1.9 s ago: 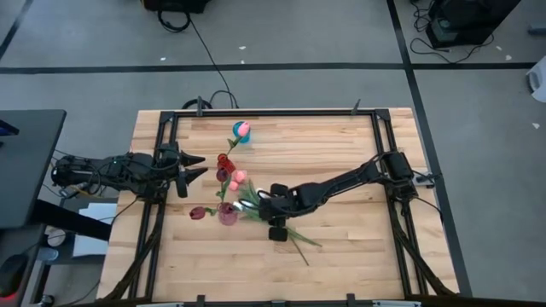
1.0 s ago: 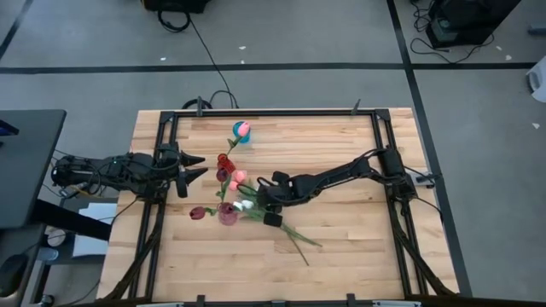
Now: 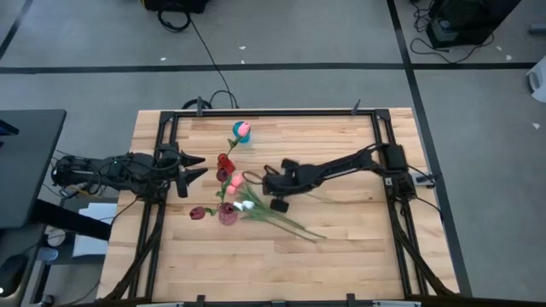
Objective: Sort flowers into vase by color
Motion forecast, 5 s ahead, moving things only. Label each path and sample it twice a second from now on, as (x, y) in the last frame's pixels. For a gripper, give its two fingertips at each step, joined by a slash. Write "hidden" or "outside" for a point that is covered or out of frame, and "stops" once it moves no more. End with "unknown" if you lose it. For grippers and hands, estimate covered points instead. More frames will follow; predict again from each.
white tulip with bare stem: (302, 192) (282, 159) (259, 122) (245, 99) (241, 95) (235, 99) (227, 106) (224, 108) stops
robot's right gripper: (277, 187)/(277, 187) (268, 153)/(268, 153) (248, 103)/(248, 103) (241, 74)/(241, 74) (240, 74)/(240, 73) (234, 86)/(234, 86) (229, 101)/(230, 98) (245, 120)/(246, 114) (271, 165)/(273, 158) (268, 218)/(268, 211) (274, 221)/(274, 214)

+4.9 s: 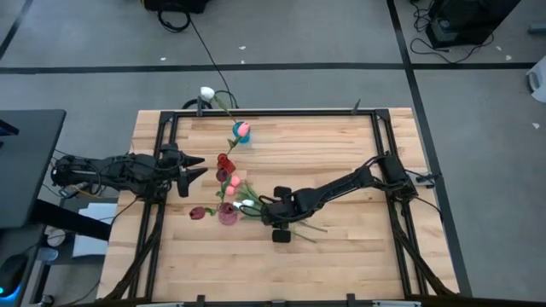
white tulip with leaves: (283, 216) (283, 216) (283, 216) (286, 208) (284, 191) (273, 162) (262, 133) (251, 112) (242, 103) (233, 94) (226, 93)
robot's right gripper: (273, 221)/(274, 215) (272, 217)/(273, 210) (275, 215)/(276, 208) (278, 211)/(278, 210) (294, 185)/(294, 184) (282, 147)/(282, 146) (265, 123)/(265, 122) (243, 110)/(243, 110) (227, 95)/(227, 94) (225, 83)/(225, 82) (225, 89)/(225, 89)

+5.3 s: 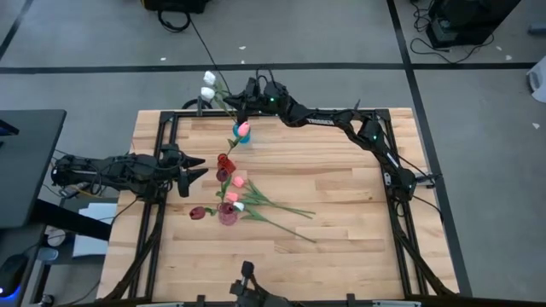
pink tulip: (268, 204) (268, 204) (268, 204) (268, 204) (268, 204) (268, 203) (272, 198) (269, 189) (259, 179) (249, 172) (234, 155)
pink tulip: (270, 200) (270, 200) (270, 200) (270, 200) (270, 200) (270, 200) (274, 194) (276, 187) (275, 181) stops
robot's right gripper: (224, 98)/(224, 98) (230, 113)/(231, 110) (253, 130)/(255, 120) (271, 195)/(271, 184) (273, 208)/(273, 200) (277, 207)/(278, 200) (279, 203)/(279, 203) (278, 181)/(279, 181) (271, 180)/(271, 179) (260, 179)/(260, 178) (248, 164)/(248, 163)

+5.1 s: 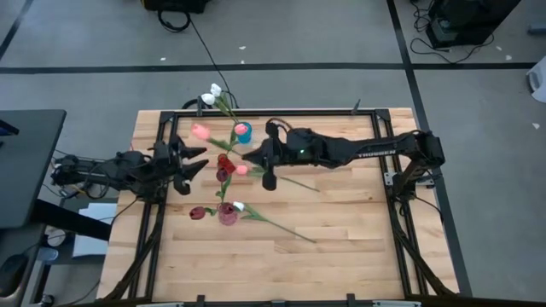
pink tulip: (231, 151) (228, 134) (229, 132) (219, 133) (205, 133) (191, 132) (204, 135) (205, 137) (206, 137) (210, 138) (218, 140)
robot's left gripper: (207, 150)/(209, 161) (212, 138)/(215, 150) (231, 131)/(235, 144) (237, 132)/(239, 136) (208, 134)/(208, 135) (203, 141)/(203, 142) (209, 140)/(210, 140) (213, 142)/(213, 142) (210, 138)/(211, 138) (215, 139)/(215, 139) (220, 141)/(220, 141)
robot's right gripper: (243, 158)/(243, 157) (238, 146)/(238, 146) (238, 142)/(238, 141) (238, 143)/(238, 141) (253, 163)/(252, 149) (269, 176)/(269, 164) (288, 177)/(288, 166) stops

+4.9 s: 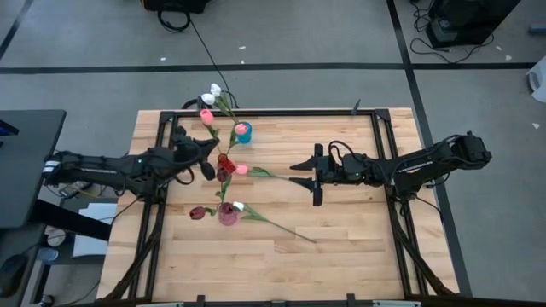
white tulip with leaves: (271, 222) (271, 222) (271, 222) (271, 222) (271, 222) (272, 220) (277, 207) (286, 178) (284, 144) (264, 102) (255, 97)
pink tulip: (215, 139) (228, 142) stops
robot's left gripper: (218, 139)/(218, 140) (220, 141)/(226, 149) (205, 139)/(213, 150) (200, 139)/(208, 150) (201, 139)/(208, 150) (201, 139)/(208, 150) (197, 139)/(203, 150) stops
robot's right gripper: (289, 178)/(290, 168) (289, 179)/(289, 169) (284, 178)/(286, 170) (265, 220)/(265, 211) (264, 223)/(265, 214) (272, 226)/(273, 218) (280, 215)/(280, 215) (289, 183)/(289, 183) (292, 154)/(292, 154) (264, 104)/(264, 104) (243, 89)/(243, 89)

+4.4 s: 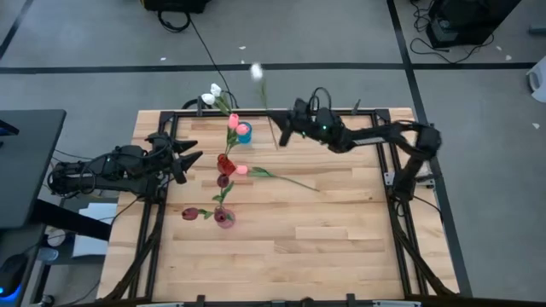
white tulip with leaves: (265, 103) (257, 98) (248, 92) (240, 86) (235, 84) (233, 108) (230, 119) (230, 120) (226, 117) (246, 137) (245, 142)
robot's left gripper: (198, 142)/(203, 153) (197, 142)/(202, 152) (197, 142)/(203, 152) (197, 142)/(203, 152) (187, 130)/(193, 141) (206, 119)/(213, 134) (234, 126)/(238, 143) (237, 126)/(239, 132) (231, 132)/(231, 133) (240, 151)/(240, 151) (240, 151)/(241, 151)
robot's right gripper: (267, 114)/(267, 114) (244, 90)/(244, 89) (241, 92)/(241, 92) (240, 94)/(240, 94) (238, 88)/(238, 88) (235, 114)/(235, 114) (235, 123)/(235, 123) (235, 124)/(235, 124) (238, 135)/(238, 128) (239, 150)/(239, 142) (239, 147)/(239, 147)

